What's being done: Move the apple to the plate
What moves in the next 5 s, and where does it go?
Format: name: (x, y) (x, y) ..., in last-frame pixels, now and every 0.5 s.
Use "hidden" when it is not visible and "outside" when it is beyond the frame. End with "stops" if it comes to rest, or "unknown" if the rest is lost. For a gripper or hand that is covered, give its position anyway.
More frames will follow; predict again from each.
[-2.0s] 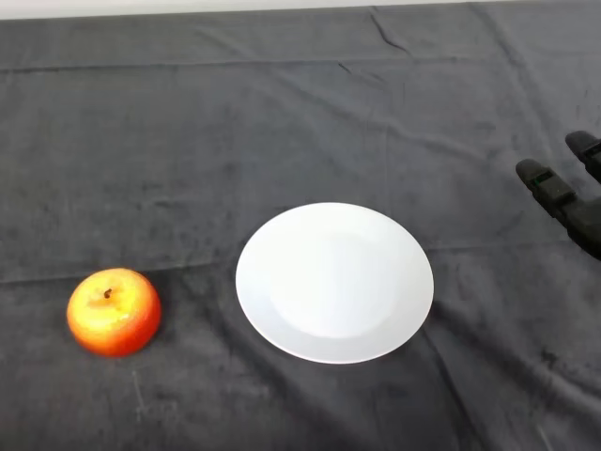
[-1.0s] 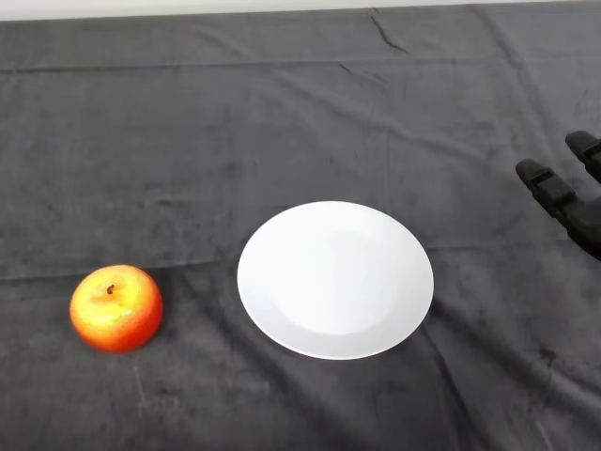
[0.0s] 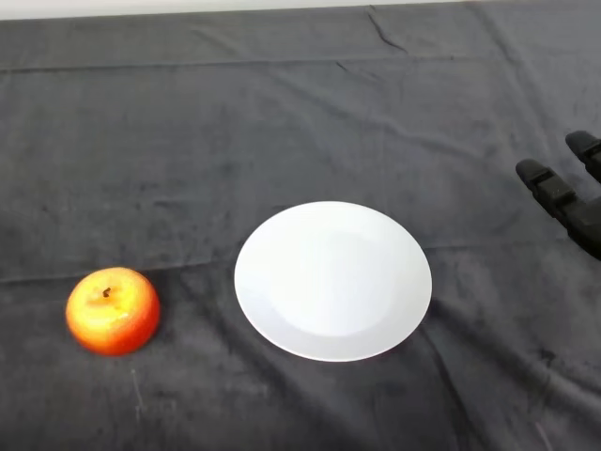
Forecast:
red-yellow apple: (114, 312) (114, 312) (114, 312) (114, 312) (116, 305) (130, 285) (146, 260) (171, 220) (247, 216) (302, 264) (331, 266)
robot's left hand: outside outside outside (51, 260) (93, 271) (125, 263) (171, 271) (197, 234) (271, 231) (325, 280) (352, 284)

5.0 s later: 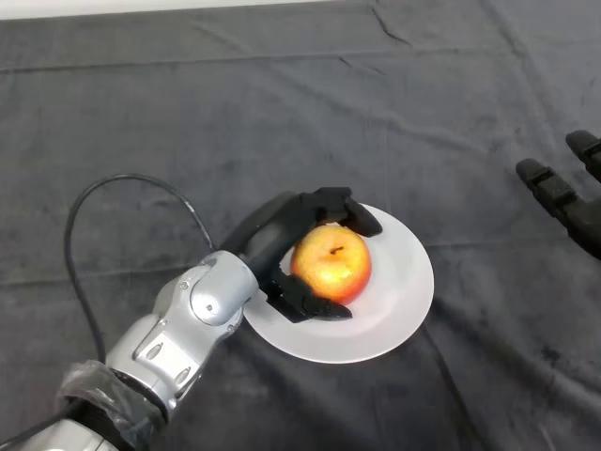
robot's left hand: (352, 284) (355, 277) (324, 252) (243, 169) (88, 126) outside outside outside outside stops

